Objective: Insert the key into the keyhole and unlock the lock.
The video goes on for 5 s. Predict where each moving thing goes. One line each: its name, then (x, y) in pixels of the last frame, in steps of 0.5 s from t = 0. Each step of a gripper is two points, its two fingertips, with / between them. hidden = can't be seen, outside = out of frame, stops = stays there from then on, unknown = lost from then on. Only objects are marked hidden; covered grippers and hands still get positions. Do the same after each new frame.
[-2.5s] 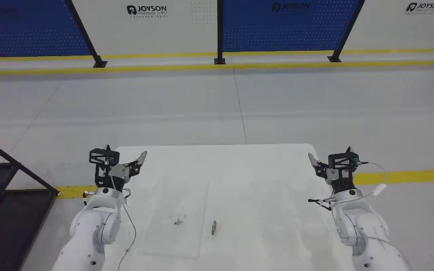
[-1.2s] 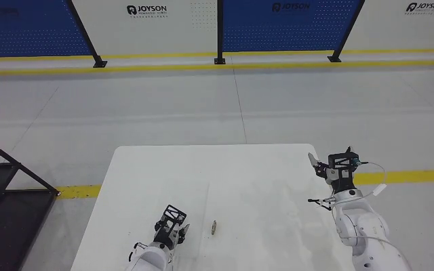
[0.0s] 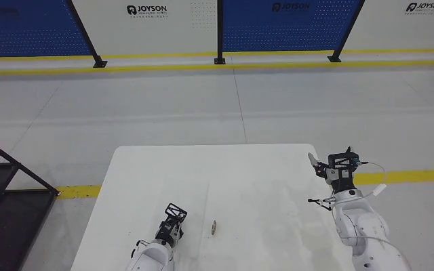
small silver key: hidden hidden (182, 206) (173, 209) (165, 211) stops
brass padlock: (214, 228) (214, 228) (214, 228) (214, 228) (214, 228) (214, 228) (214, 228) (214, 228) (214, 227) (214, 227) (224, 209)
robot's left gripper: (177, 217)/(181, 220) (178, 218)/(179, 218) (186, 207)/(187, 207) (176, 211)/(176, 211) (164, 210)/(165, 210) stops
robot's right gripper: (307, 154)/(350, 149) (307, 154)/(350, 149) (307, 154)/(350, 149) (276, 184)/(312, 165) (240, 233)/(266, 201) (227, 244)/(250, 207) (201, 248)/(226, 216) (200, 244)/(226, 216) (205, 231)/(217, 219) (212, 224)/(213, 223) (218, 206)/(219, 205)

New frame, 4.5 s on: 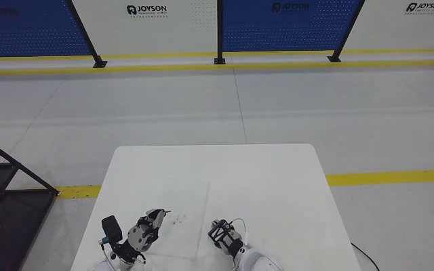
small silver key: (165, 211) (165, 211) (166, 212) (171, 212) (182, 211) (192, 210) (203, 207) (207, 207) (209, 206) stops
brass padlock: (214, 227) (224, 209) (228, 206) (231, 202) (231, 200) (231, 198) (227, 199) (223, 203) stops
robot's left gripper: (164, 210)/(165, 210) (164, 210)/(165, 210) (164, 210)/(165, 210) (165, 208)/(166, 208) (175, 206)/(175, 206) (185, 206)/(185, 206) (199, 205)/(199, 205) (201, 204)/(201, 204) (202, 204)/(202, 204) (203, 200)/(203, 208) (201, 206)/(202, 213)
robot's right gripper: (212, 224)/(213, 223) (218, 206)/(219, 205) (221, 205)/(222, 204) (228, 199)/(228, 198) (231, 196)/(231, 195) (230, 193)/(229, 192) (224, 195)/(224, 194) (220, 198)/(220, 197) stops

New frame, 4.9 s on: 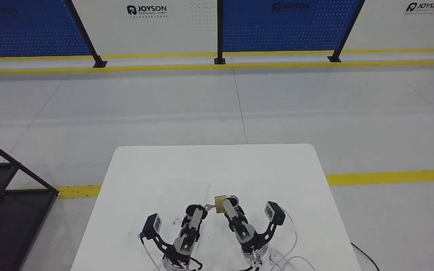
robot's left gripper: (200, 205)/(200, 211) (203, 207)/(204, 212) (205, 210)/(205, 210) (208, 211)/(208, 212) (209, 213)/(209, 213) stops
robot's right gripper: (223, 199)/(223, 198) (219, 201)/(219, 200) (216, 203)/(216, 202) stops

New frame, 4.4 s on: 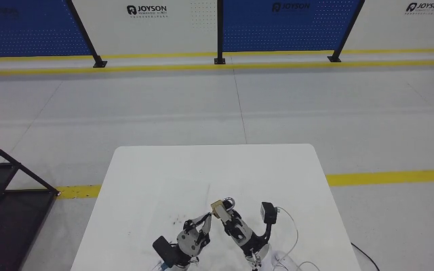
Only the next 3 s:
small silver key: (213, 213) (214, 210) (216, 208) (217, 206) (198, 217) (184, 225) (189, 225)
brass padlock: (222, 207) (224, 205) (225, 202) (227, 200) (204, 210) (187, 218) (194, 217)
robot's left gripper: (211, 214)/(211, 215) (211, 215)/(211, 215) (212, 215)/(213, 215) (182, 203)/(211, 226) (116, 211)/(155, 233) (111, 211)/(150, 231) (111, 211)/(150, 231)
robot's right gripper: (215, 205)/(215, 204) (215, 204)/(216, 203) (215, 204)/(215, 204) (220, 197)/(220, 197) (182, 219)/(183, 219) (171, 227)/(189, 216) (187, 224)/(217, 200)

